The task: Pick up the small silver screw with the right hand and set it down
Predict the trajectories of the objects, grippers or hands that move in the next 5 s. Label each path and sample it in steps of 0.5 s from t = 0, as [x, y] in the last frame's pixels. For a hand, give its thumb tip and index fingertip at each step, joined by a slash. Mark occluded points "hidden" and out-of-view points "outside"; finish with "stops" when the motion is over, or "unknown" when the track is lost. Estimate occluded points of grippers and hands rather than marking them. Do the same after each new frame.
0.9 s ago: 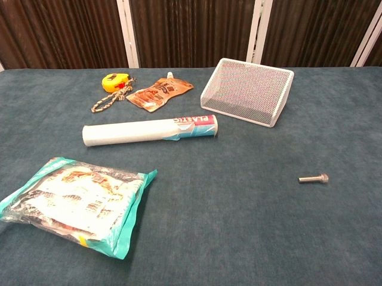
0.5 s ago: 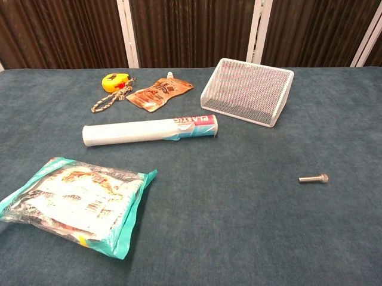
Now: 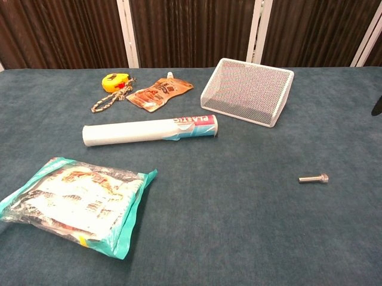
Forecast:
right robot hand: [381, 145]/[374, 114] [352, 169]/[323, 144] [330, 177]/[310, 161] [324, 188]/[306, 174] [319, 191]/[304, 178] [315, 188]/[309, 182] [313, 185]/[308, 180] [314, 182]/[307, 175] [317, 183]/[310, 175] [318, 179]/[311, 175] [319, 178]/[313, 175]

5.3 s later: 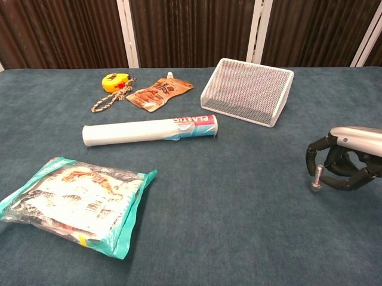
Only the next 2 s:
small silver screw: [318, 179] [323, 184] stops
right robot hand: [321, 178]/[313, 175] [326, 185]/[318, 180] [330, 189]/[309, 171] [348, 192]/[314, 152] outside

